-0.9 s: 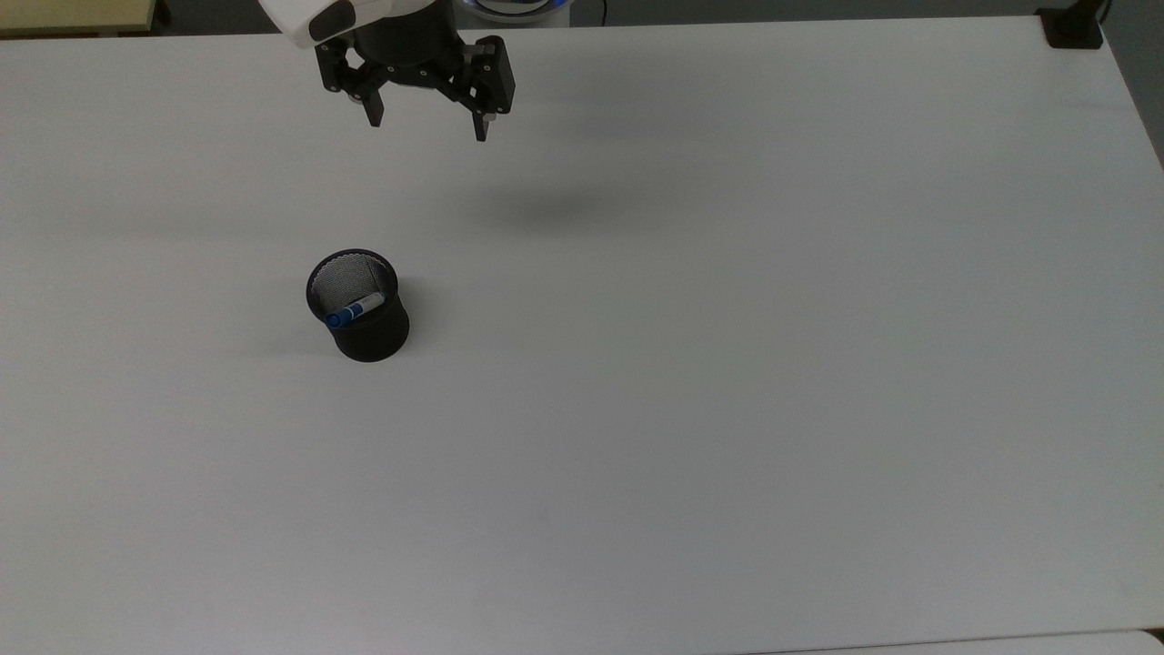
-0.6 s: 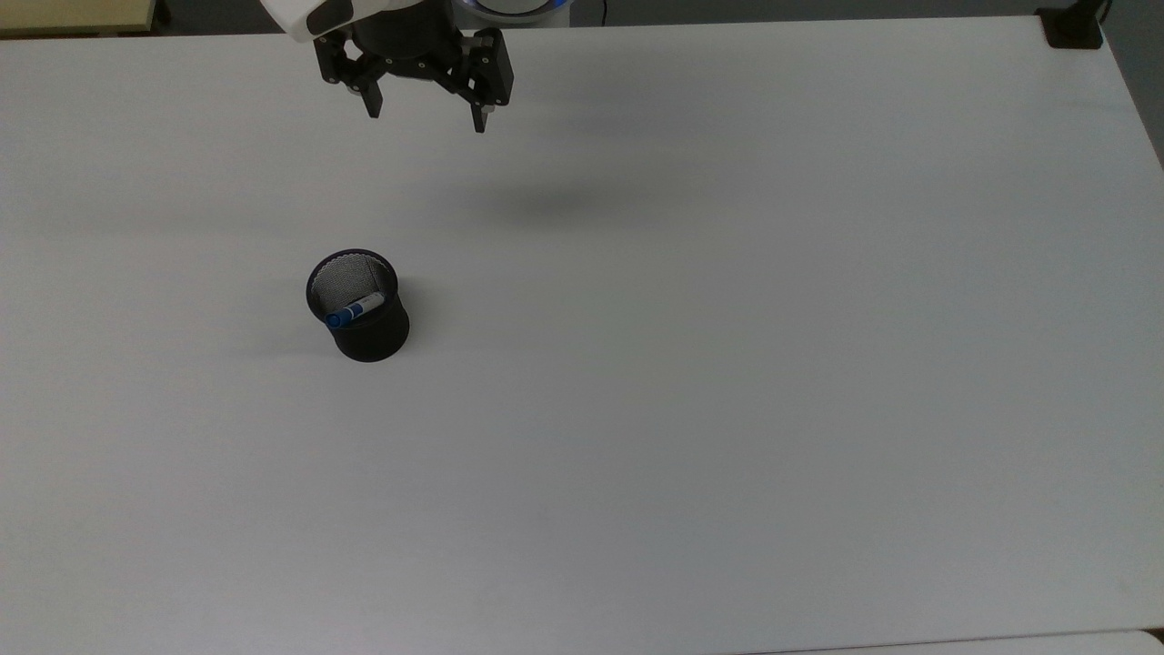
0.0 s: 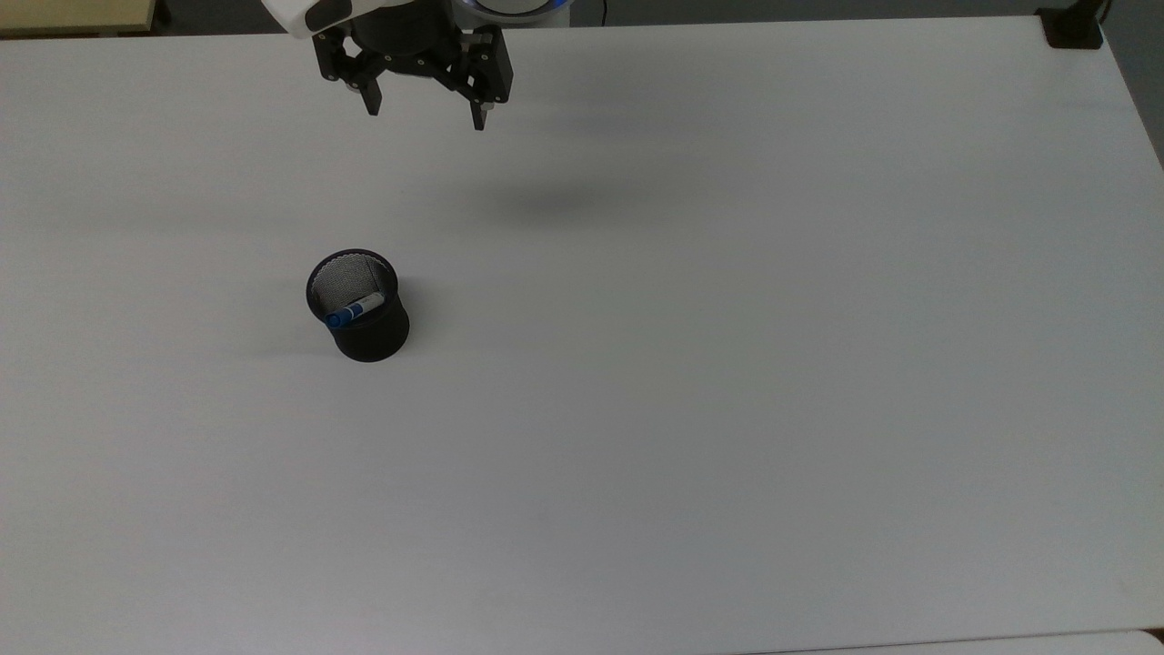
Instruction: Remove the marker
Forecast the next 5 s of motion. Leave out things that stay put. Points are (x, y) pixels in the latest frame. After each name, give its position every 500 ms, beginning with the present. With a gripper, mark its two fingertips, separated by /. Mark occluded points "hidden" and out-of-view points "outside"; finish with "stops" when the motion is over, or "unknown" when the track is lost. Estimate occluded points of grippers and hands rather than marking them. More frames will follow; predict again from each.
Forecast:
blue and white marker: (357, 311) (357, 311) (357, 311) (357, 311) (357, 311) (357, 311) (355, 311) (345, 314) (376, 277) (491, 212) hidden
gripper: (381, 109)/(477, 121) (348, 108)/(444, 121) (251, 173)/(345, 188) (275, 276)/(347, 289) (297, 309)/(343, 318) (321, 317)/(343, 321) (325, 320)/(352, 325) (330, 324)/(347, 326) (283, 265)/(303, 268) (487, 220)/(506, 219) (557, 254)/(572, 253)

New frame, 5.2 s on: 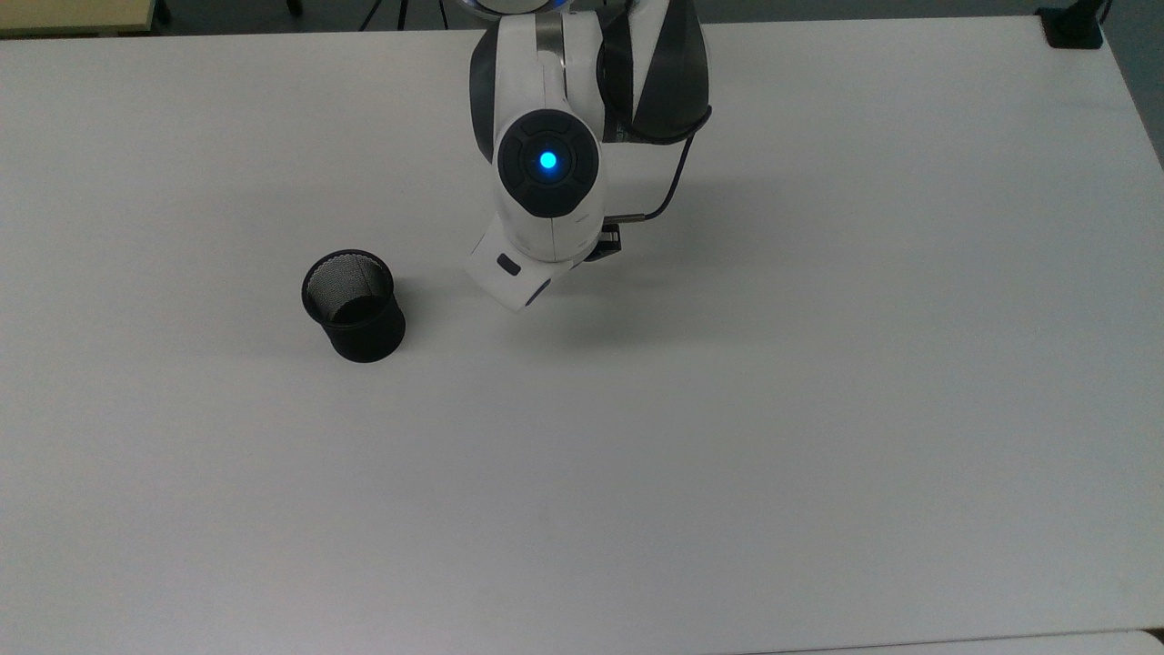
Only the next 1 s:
gripper: (551, 264)/(569, 262) (520, 279)/(589, 273) (409, 175)/(507, 177)

